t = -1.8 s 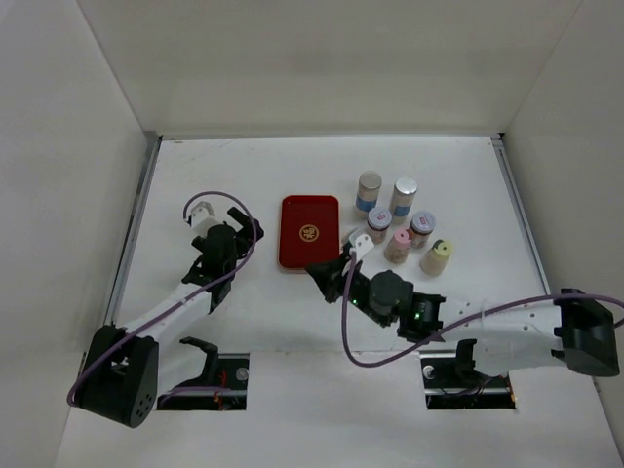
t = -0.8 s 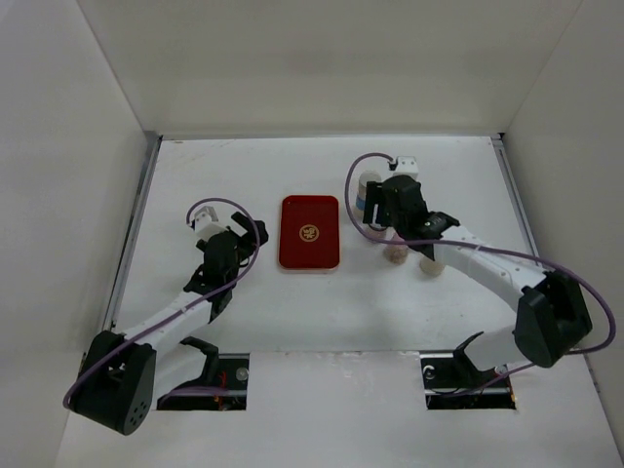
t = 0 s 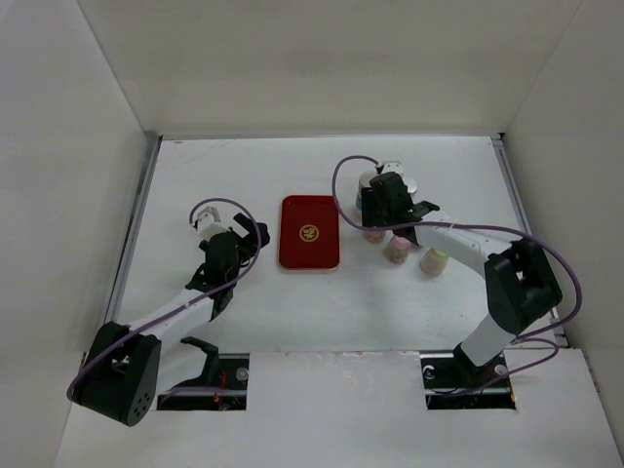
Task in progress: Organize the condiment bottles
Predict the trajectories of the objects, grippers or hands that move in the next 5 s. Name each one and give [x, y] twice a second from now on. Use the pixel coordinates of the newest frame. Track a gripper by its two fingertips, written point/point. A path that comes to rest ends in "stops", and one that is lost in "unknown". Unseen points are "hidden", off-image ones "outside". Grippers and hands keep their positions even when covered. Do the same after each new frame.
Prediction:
short white-lidded jar: [376, 225] [362, 218] [312, 209] [299, 207] [294, 207] [294, 207] [294, 207] [294, 207] hidden hidden [294, 207]
pink-capped spice bottle: [398, 246] [398, 246] [398, 246] [398, 246] [398, 246] [398, 246] [396, 245] [341, 216] [309, 221] [293, 229] [292, 230]
robot's right gripper: [367, 217]/[389, 215] [357, 216]/[379, 212] [296, 199]/[317, 194] [282, 194]/[307, 188] [339, 178]/[347, 177] [389, 220]/[418, 222] [394, 230]/[410, 231] [351, 203]/[368, 202] [289, 211]/[304, 207] [295, 213]/[319, 207] [411, 198]/[441, 205]

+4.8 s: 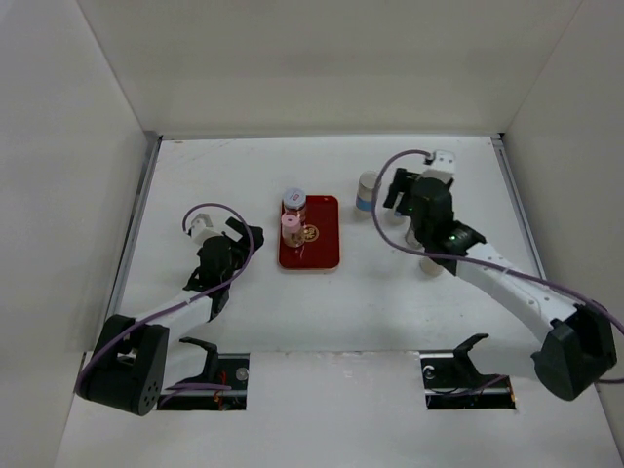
short white-lidded jar: [420, 229] [420, 229] [419, 229] [375, 225] [304, 243] [292, 249] stops
tall blue-labelled shaker: [368, 194] [368, 194] [368, 194] [368, 194] [368, 194] [368, 194] [368, 194] [367, 194] [363, 194] [344, 191] [317, 191]
robot's right gripper: [389, 187]/[417, 191] [406, 213]/[436, 218] [412, 221]/[434, 225] [371, 218]/[395, 217] [292, 239]/[314, 231] [277, 246]/[302, 237] [322, 191]/[353, 187] [359, 174]/[389, 174] [358, 174]/[378, 174] [333, 165]/[355, 162] [305, 173]/[326, 168]

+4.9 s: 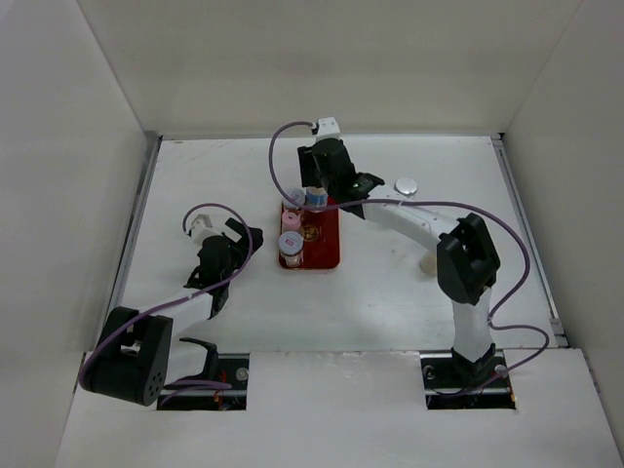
yellow-capped spice bottle: [436, 257] [436, 257] [436, 257] [436, 257] [436, 257] [436, 257] [435, 257] [371, 229] [328, 219] [326, 224] [326, 224]
robot's right gripper: [305, 168]/[326, 164] [309, 178]/[328, 174] [310, 175]/[330, 171] [312, 183]/[339, 178] [366, 164]/[398, 166] [440, 226]/[470, 241] [431, 238]/[448, 246] [363, 211]/[380, 213] [318, 205]/[334, 205] [310, 210]/[340, 209] [379, 179]/[385, 180]

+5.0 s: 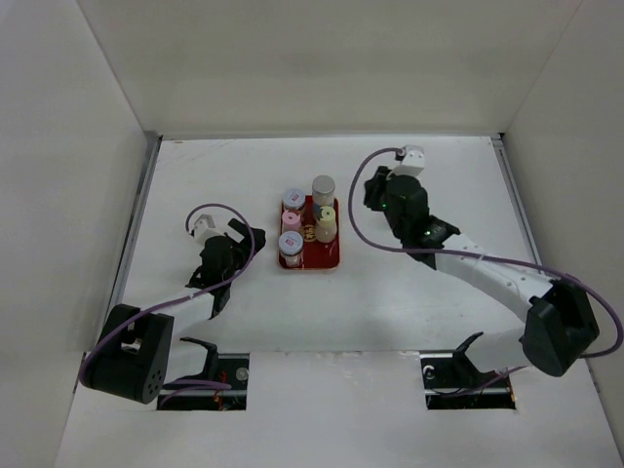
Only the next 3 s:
tall blue-labelled shaker: hidden [402, 200] [391, 213] [348, 238] [326, 243] stops
robot's right gripper: [366, 182]/[374, 183] [394, 177]/[425, 184] [395, 192]/[417, 195] [332, 231]/[355, 226] [315, 230]/[337, 224] [310, 225]/[343, 216] [395, 211]/[425, 222]

